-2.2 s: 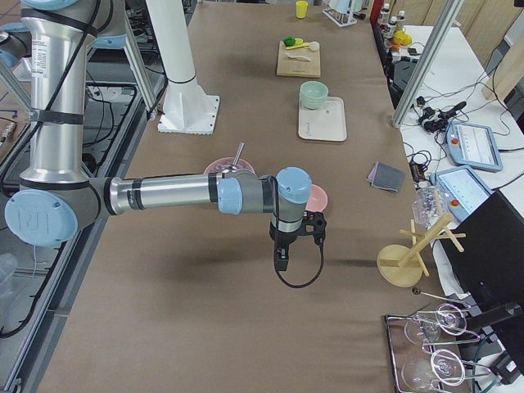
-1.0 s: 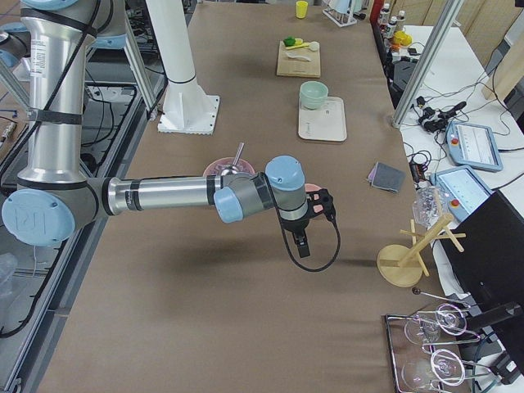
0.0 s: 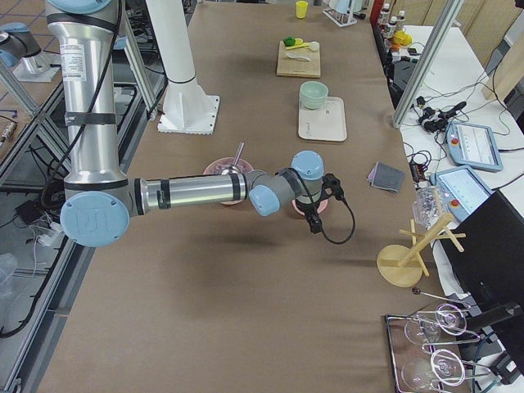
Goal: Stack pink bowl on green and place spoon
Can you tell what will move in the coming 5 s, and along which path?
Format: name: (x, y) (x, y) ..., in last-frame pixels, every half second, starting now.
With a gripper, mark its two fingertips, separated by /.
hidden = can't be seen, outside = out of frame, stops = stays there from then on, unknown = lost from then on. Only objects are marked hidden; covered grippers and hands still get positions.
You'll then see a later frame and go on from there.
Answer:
small pink bowl: (310, 201) (310, 201) (310, 201) (310, 199) (310, 197) (313, 186) (323, 154) (324, 121) (319, 87) stops
robot's right gripper: (302, 209)/(313, 230) (305, 199)/(315, 219) (312, 196)/(319, 215) (311, 203)/(317, 218) (312, 209)/(314, 217) (317, 203)/(317, 204) (330, 164)/(330, 165) (326, 117)/(326, 118) (318, 94)/(318, 95) stops

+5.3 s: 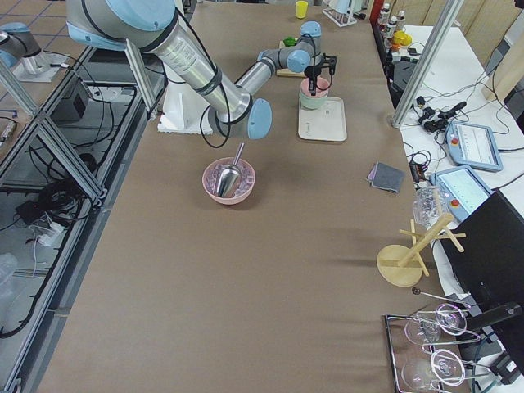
robot's left gripper: outside outside outside outside outside/(309, 0) (313, 6)/(310, 14) (313, 34)/(310, 41) (308, 50)/(305, 58) (306, 52)/(303, 59) (305, 56)/(304, 59) (304, 56)/(303, 59)
robot's right gripper: (314, 95)/(314, 96) (312, 96)/(312, 96) (311, 96)/(311, 97) (313, 96)/(312, 97) (316, 91)/(315, 101) (325, 102)/(325, 116) (334, 132)/(339, 147) (341, 161)/(348, 179) (340, 180)/(348, 200) (337, 192)/(344, 213) (334, 198)/(341, 219)

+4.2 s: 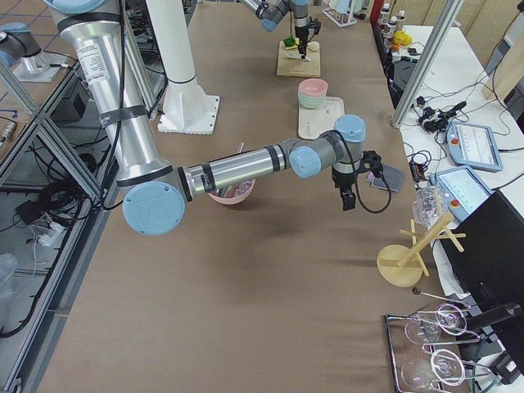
white spoon: (297, 56) (297, 56) (297, 56) (298, 57) (304, 58) (309, 61) (312, 71) (315, 81) (317, 89) stops
robot's left gripper: (306, 54)/(303, 59) (305, 56)/(303, 59) (304, 57)/(303, 59) (303, 57)/(302, 59) (306, 56)/(305, 57) (316, 61)/(316, 62) (320, 80)/(321, 81) (324, 85)/(324, 87) (324, 88)/(325, 89) (322, 82)/(324, 88) (321, 63)/(320, 71)
robot's right gripper: (339, 186)/(346, 207) (335, 194)/(343, 216) (334, 198)/(341, 220) (332, 201)/(339, 223) (313, 225)/(322, 247) (295, 250)/(303, 274) (302, 243)/(308, 269) (305, 239)/(310, 264) (305, 239)/(311, 264) (305, 240)/(310, 265) (302, 243)/(307, 268)

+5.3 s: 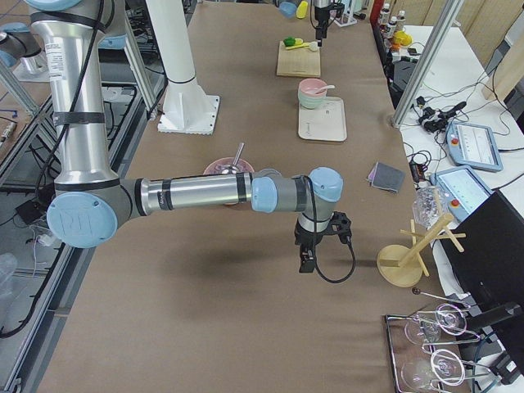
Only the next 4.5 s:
robot's left gripper: (324, 43)/(320, 51) (324, 6)/(317, 14) outside outside outside stops
robot's right gripper: (299, 245)/(303, 271) (298, 246)/(302, 271) (298, 246)/(302, 271) (298, 245)/(302, 271) (280, 252)/(281, 280) (269, 252)/(268, 280) stops

